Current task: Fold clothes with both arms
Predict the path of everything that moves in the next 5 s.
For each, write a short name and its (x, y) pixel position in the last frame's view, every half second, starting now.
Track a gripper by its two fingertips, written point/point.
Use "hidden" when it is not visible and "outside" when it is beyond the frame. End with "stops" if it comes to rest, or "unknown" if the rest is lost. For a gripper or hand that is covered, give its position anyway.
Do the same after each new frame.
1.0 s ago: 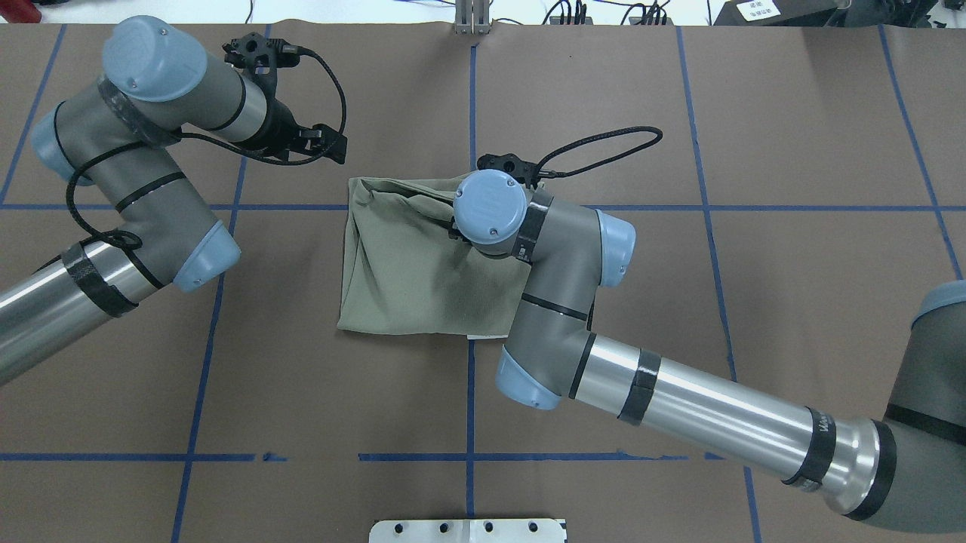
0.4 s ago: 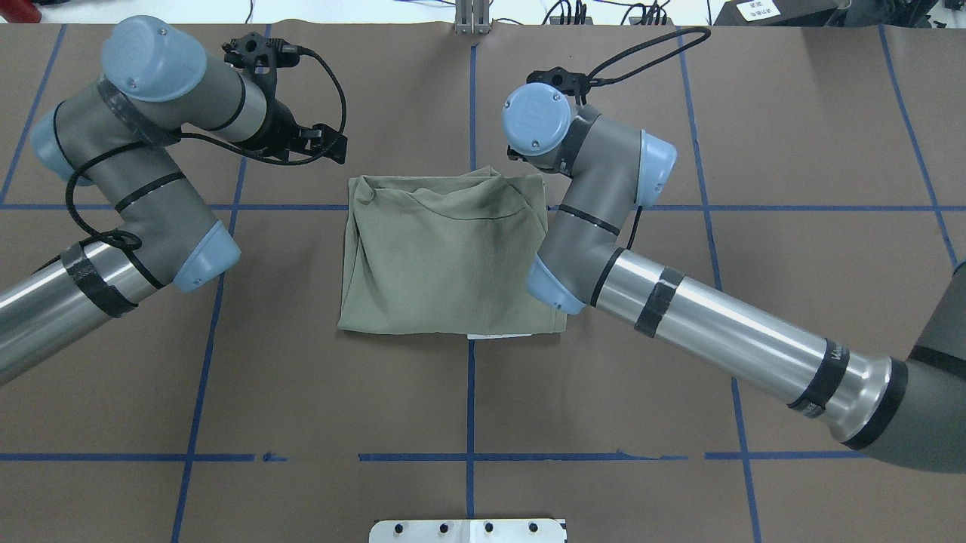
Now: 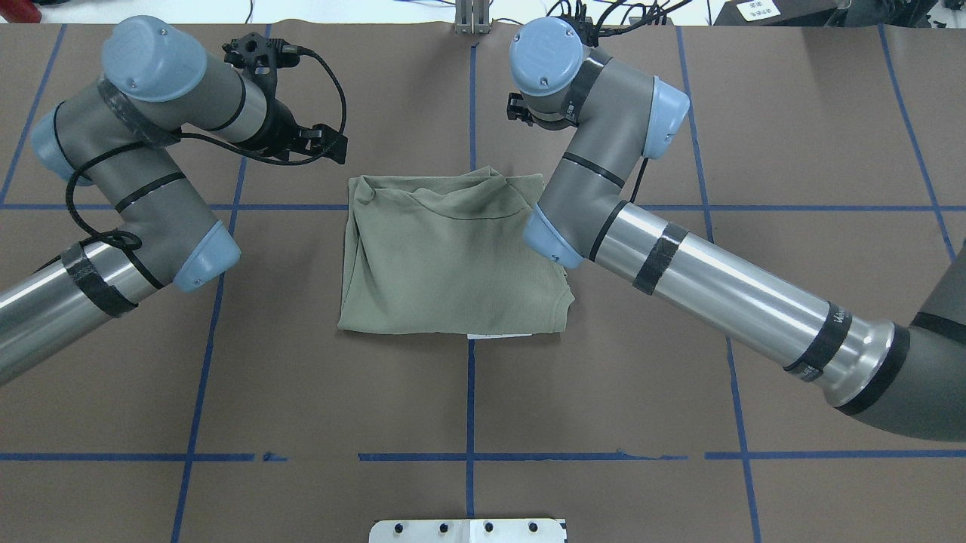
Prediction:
robot's left gripper: (291, 156)/(343, 159) (292, 156)/(343, 159) (292, 156)/(343, 159) (292, 156)/(343, 159) (292, 156)/(343, 159) (294, 159)/(345, 161) (330, 169)/(381, 160) (362, 177)/(394, 169) (369, 186)/(399, 178) (384, 184)/(385, 184) (363, 164)/(364, 164)
robot's right gripper: (532, 122)/(584, 128) (485, 154)/(533, 174) (488, 176)/(522, 193) (502, 182)/(507, 184) (526, 162)/(527, 163) (528, 154)/(539, 158) (516, 109)/(566, 123) (525, 98)/(577, 113) stops

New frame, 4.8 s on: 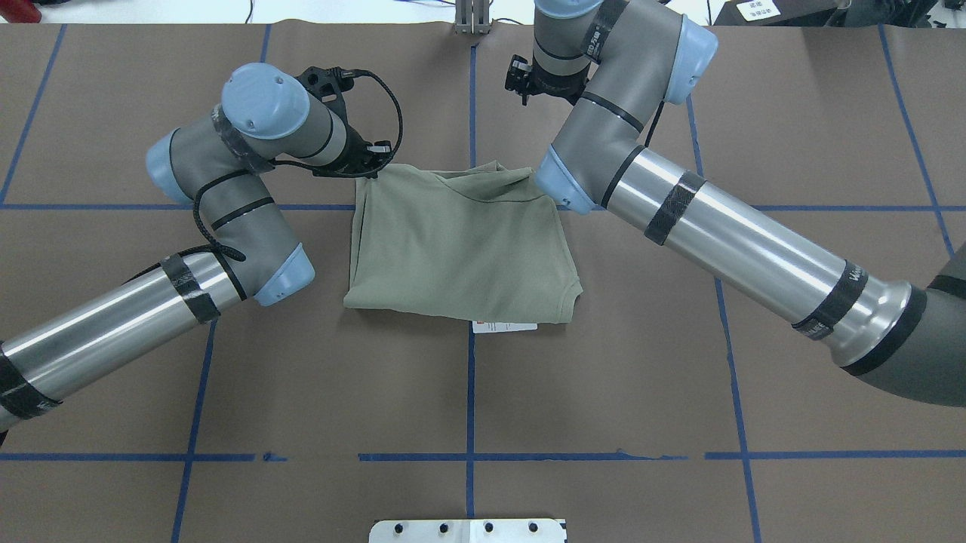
olive green shirt: (460, 244) (449, 237) (442, 232) stops
robot's left gripper: (373, 173)/(374, 173) (349, 158)/(350, 157) (330, 153)/(356, 150) (230, 97)/(280, 104) (52, 16)/(109, 41) outside outside outside outside stops
robot's right gripper: (528, 101)/(580, 115) (530, 103)/(582, 117) (536, 106)/(589, 117) (608, 89)/(662, 94) (813, 49)/(871, 44) outside outside outside stops

